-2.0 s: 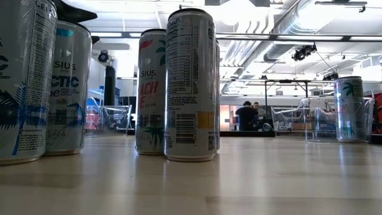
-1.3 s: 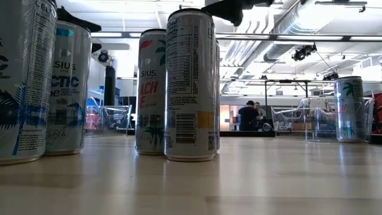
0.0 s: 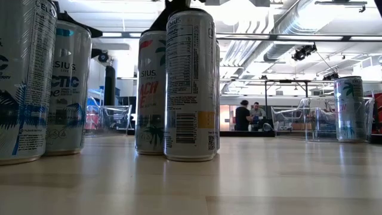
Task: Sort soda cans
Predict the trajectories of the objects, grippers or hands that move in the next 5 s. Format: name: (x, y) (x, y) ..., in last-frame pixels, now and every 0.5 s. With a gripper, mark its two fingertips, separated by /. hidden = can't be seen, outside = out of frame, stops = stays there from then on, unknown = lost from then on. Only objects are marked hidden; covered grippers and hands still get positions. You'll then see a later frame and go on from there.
white Celsius Peach Vibe can: (154, 91) (154, 91) (155, 91) (154, 80) (153, 70) hidden (266, 54) (286, 61) (319, 73) (323, 103) (326, 109)
robot's left gripper: (103, 52)/(104, 36) (101, 58)/(104, 39) (102, 62)/(105, 43) (103, 62)/(105, 42) (103, 62)/(105, 42) stops
robot's right gripper: (150, 0)/(153, 32) (153, 18)/(160, 42) (146, 43)/(158, 60) (146, 44)/(155, 57) (140, 29)/(151, 42) (172, 40)/(180, 48) (239, 37)/(246, 43) (290, 23)/(301, 28) (304, 55)/(315, 55) (306, 83)/(316, 83) (306, 86)/(319, 87)

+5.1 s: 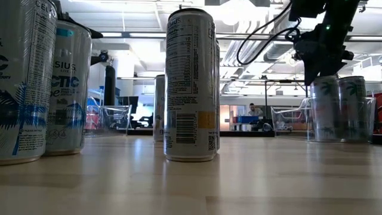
clear plastic bin: (69, 118) (69, 118) (69, 118) (69, 118) (69, 118) (69, 118) (69, 118) (69, 118) (78, 116) (79, 114) (85, 116)
robot's left gripper: (104, 59)/(105, 38) (104, 58)/(104, 36) (97, 44)/(96, 30) (95, 78)/(91, 81) (92, 97)/(90, 99) (99, 100)/(99, 100) (92, 95)/(92, 96) (85, 102)/(85, 103) (96, 102)/(96, 102) (114, 100)/(115, 99) (110, 100)/(113, 98)
robot's right gripper: (307, 86)/(320, 87) (292, 60)/(307, 63) (254, 38)/(265, 50) outside/(252, 21) (245, 8)/(251, 30) (243, 5)/(250, 29) (243, 6)/(250, 29) (243, 6)/(250, 29) (243, 1)/(249, 26) outside/(248, 23) outside/(248, 23)

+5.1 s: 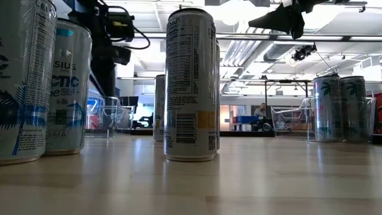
clear plastic bin: (87, 117) (87, 117) (92, 117) (98, 117) (101, 117) stops
clear plastic bin: (111, 120) (110, 120) (116, 120) (121, 120) (125, 121) stops
robot's left gripper: (104, 98)/(106, 97) (95, 104)/(94, 104) (97, 103)/(97, 103) (109, 101)/(108, 101) (112, 101)/(110, 101) (115, 91)/(110, 90) (137, 47)/(133, 42) (168, 35)/(162, 25) (175, 41)/(171, 33) (177, 27)/(175, 18) (173, 40)/(175, 30)
robot's right gripper: outside/(248, 23) outside/(248, 24) outside/(248, 24) outside/(248, 24) outside/(248, 24) outside/(248, 25) outside/(248, 25) (242, 1)/(249, 26) (243, 2)/(249, 27) (243, 2)/(249, 27) (241, 8)/(248, 32)

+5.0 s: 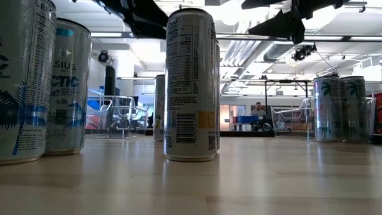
white and orange Celsius Tropical Vibe can: (166, 108) (166, 108) (166, 108) (166, 108) (158, 89) (151, 70) (137, 58) (100, 76) (91, 94) (91, 98) (90, 98)
robot's left gripper: (173, 40)/(175, 30) (167, 65)/(171, 58) (167, 78)/(173, 77) (166, 77)/(173, 77) (169, 89)/(175, 91) (170, 78)/(174, 77) (132, 35)/(137, 32) (99, 59)/(105, 59) (96, 77)/(102, 78) stops

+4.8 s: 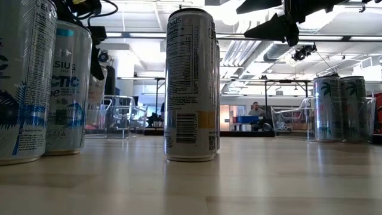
white and orange Celsius Tropical Vibe can: (91, 99) (90, 97) (91, 100) (93, 103) (96, 105) (97, 106) (97, 106) (98, 106) stops
robot's left gripper: (98, 79)/(103, 79) (98, 78)/(101, 77) (99, 83)/(103, 82) (102, 83)/(105, 79) (101, 82)/(104, 78) (104, 77)/(106, 73) (106, 76)/(107, 72) (107, 73)/(108, 71) (109, 65)/(112, 61) (104, 74)/(106, 71) (105, 77)/(108, 75)

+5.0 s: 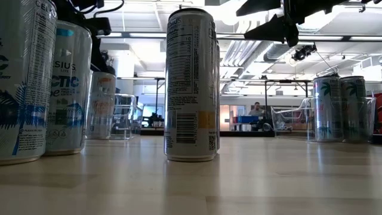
white and orange Celsius Tropical Vibe can: (101, 106) (98, 106) (98, 106) (98, 106) (98, 106) (98, 106) (101, 105) (118, 100) (125, 104) stops
clear plastic bin: (100, 117) (100, 117) (100, 117) (100, 117) (100, 117) (100, 117) (101, 117) (104, 116) (108, 116) stops
robot's left gripper: (105, 77)/(108, 75) (100, 70)/(99, 67) (101, 69)/(99, 64) (100, 70)/(97, 67) (102, 75)/(102, 71) (102, 84)/(102, 81) (105, 86)/(105, 84) (121, 81)/(121, 76) (130, 87)/(129, 83) (124, 72)/(122, 66) (97, 84)/(92, 80)

